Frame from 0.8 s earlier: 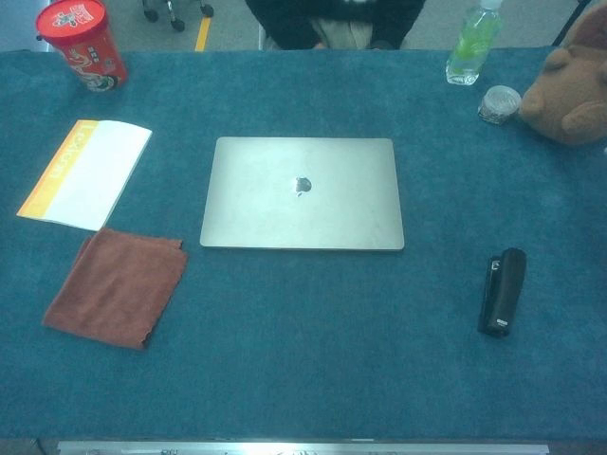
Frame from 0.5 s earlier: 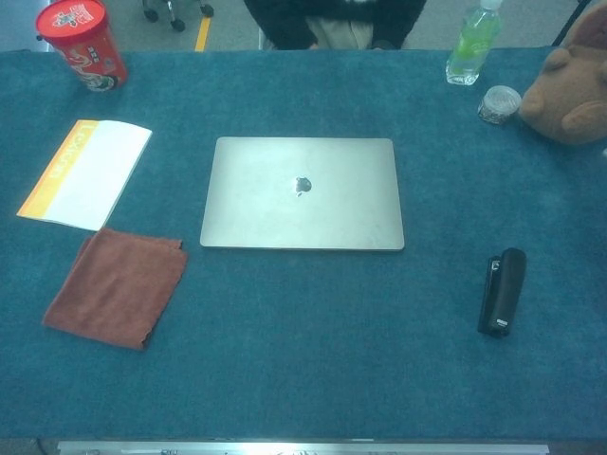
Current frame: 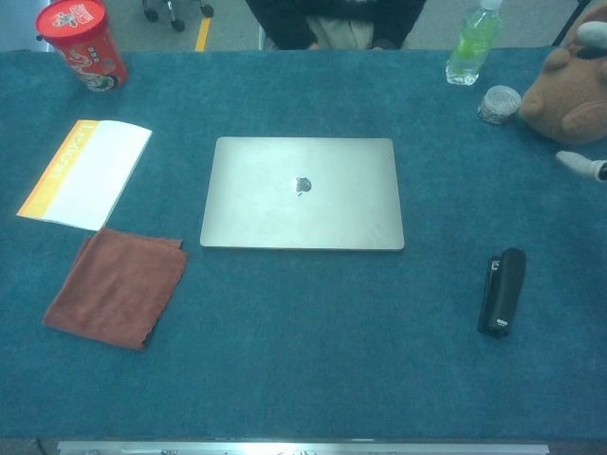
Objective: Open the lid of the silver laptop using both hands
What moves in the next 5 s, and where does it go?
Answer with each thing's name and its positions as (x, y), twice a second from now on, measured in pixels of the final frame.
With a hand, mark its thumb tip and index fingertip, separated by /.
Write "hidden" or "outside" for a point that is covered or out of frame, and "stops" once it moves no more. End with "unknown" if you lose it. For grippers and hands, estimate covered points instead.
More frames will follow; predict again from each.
silver laptop: (303, 192) (303, 192) (303, 192) (303, 192) (303, 192) (303, 192) (303, 192) (299, 180) (295, 169) (292, 163) (291, 162)
right robot hand: (559, 156)/(580, 32) (414, 202)/(391, 77) (361, 232)/(325, 124) (317, 255)/(271, 163) (311, 254)/(267, 167) (309, 256)/(267, 173) (307, 254)/(267, 171) (300, 229)/(264, 165) (291, 196)/(254, 129) (286, 169)/(248, 99) (287, 154)/(248, 82)

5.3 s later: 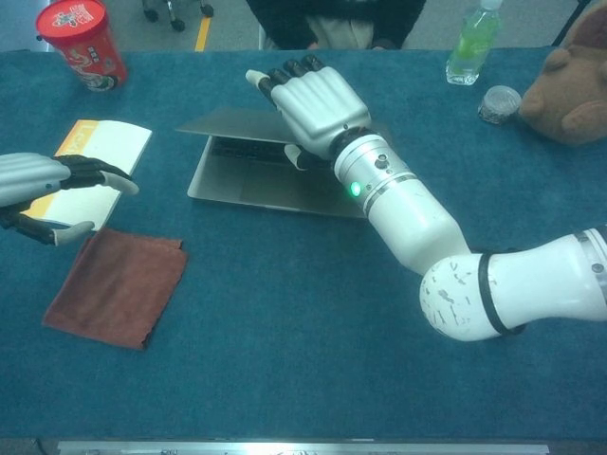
silver laptop: (291, 162) (291, 162) (291, 164) (291, 158) (292, 140) (294, 120) (296, 111) (298, 106) stops
left robot hand: (91, 226)/(136, 190) (135, 234)/(178, 198) (161, 237)/(201, 201) (169, 239)/(207, 205) (168, 240)/(207, 207) (166, 239)/(205, 206) (161, 237)/(199, 203) (158, 236)/(196, 201) (158, 234)/(196, 199) (133, 210)/(173, 167) (63, 165)/(95, 106)
right robot hand: (287, 148)/(249, 75) (285, 146)/(246, 72) (286, 140)/(246, 66) (296, 118)/(259, 42) (322, 75)/(291, 1) (354, 42)/(327, 0) (362, 23)/(336, 0) (372, 8)/(348, 0) (380, 1)/(357, 0) (369, 0)/(356, 0) (440, 20)/(444, 0)

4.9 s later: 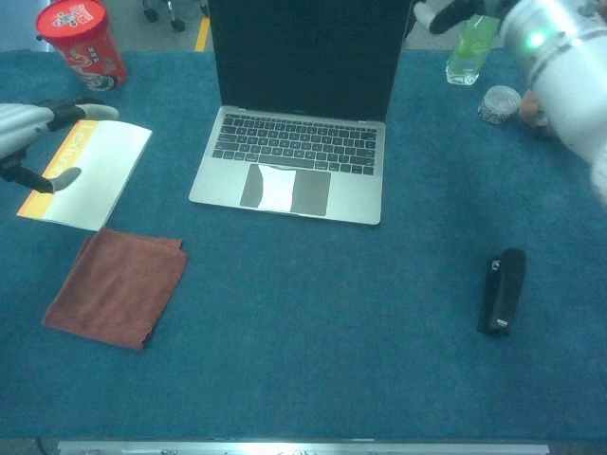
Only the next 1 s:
left robot hand: (79, 172)/(117, 115) (0, 137)/(8, 70) outside
right robot hand: (418, 8)/(417, 0) (528, 71)/(550, 0) outside

